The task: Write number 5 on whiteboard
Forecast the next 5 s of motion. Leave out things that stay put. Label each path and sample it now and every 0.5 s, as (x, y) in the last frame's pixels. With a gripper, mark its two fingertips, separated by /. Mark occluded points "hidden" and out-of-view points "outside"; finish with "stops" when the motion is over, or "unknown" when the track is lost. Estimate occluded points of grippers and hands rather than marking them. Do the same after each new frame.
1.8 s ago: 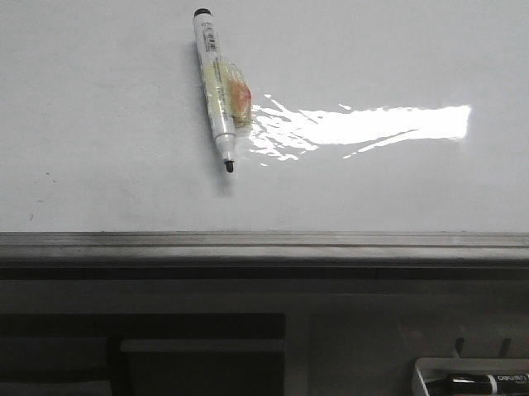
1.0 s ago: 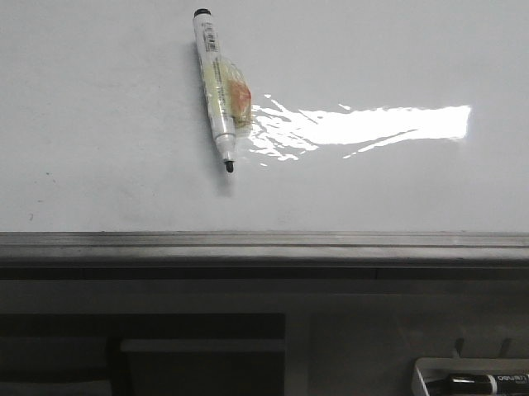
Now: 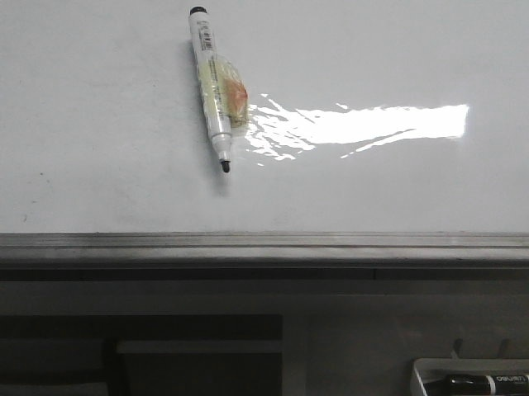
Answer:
white marker with taped magnet: (217, 88) (219, 89) (220, 89) (220, 89) (217, 97) (213, 104) (210, 111) (214, 103) (215, 99) (220, 104) (272, 57)
left gripper: outside outside (137, 92)/(80, 117) (239, 119)/(181, 139) (207, 144)/(168, 142) (174, 168)/(154, 146) (142, 193)/(141, 150) (149, 184)/(147, 145) (153, 179)/(151, 142) (149, 187)/(147, 148) outside
right gripper: outside outside outside outside outside outside (332, 64)/(303, 12) (229, 98)/(233, 69) (151, 128)/(180, 117) (167, 140)/(188, 125) outside

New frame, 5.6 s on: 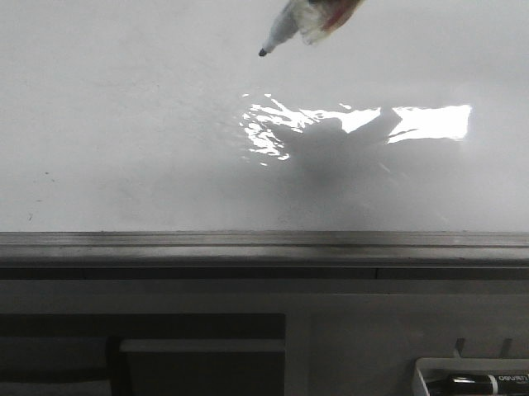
white marker with taped magnet: (334, 0) (308, 18) (329, 18) (328, 33) (328, 48) (353, 75) (317, 135) (337, 45) (350, 10) (357, 13) (364, 15)
right gripper: outside (275, 21)/(294, 20) (300, 23)/(318, 21) (299, 39)/(318, 36) (297, 55)/(317, 52) (321, 81)/(341, 78) (287, 142)/(309, 135) (307, 49)/(327, 46) (319, 15)/(338, 12) (327, 19)/(346, 15) (334, 22)/(353, 18)

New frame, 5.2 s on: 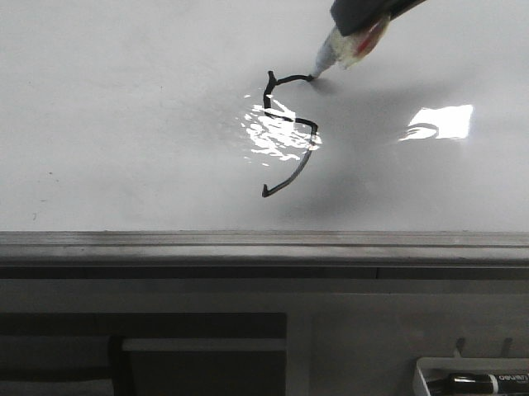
white marker with taped magnet: (367, 17) (396, 7) (382, 0) (332, 0) (247, 0) (209, 0) (211, 0) (238, 7) (220, 40) (202, 73) (183, 49)
left gripper: outside outside outside outside outside (133, 18)/(117, 0) (139, 28)/(127, 7) (172, 75)/(157, 44) (178, 110)/(159, 83) (185, 145)/(160, 122) (186, 108)/(154, 101)

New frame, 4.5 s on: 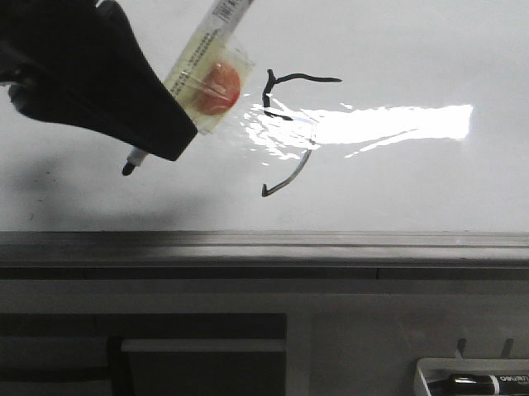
white marker with taped magnet: (202, 73) (183, 49) (180, 57) (200, 64) (209, 68) stops
left gripper: (185, 145)/(160, 122) (186, 108)/(154, 101) (190, 108)/(158, 108) (212, 113)/(178, 115) (226, 110)/(184, 114) outside outside outside outside outside outside

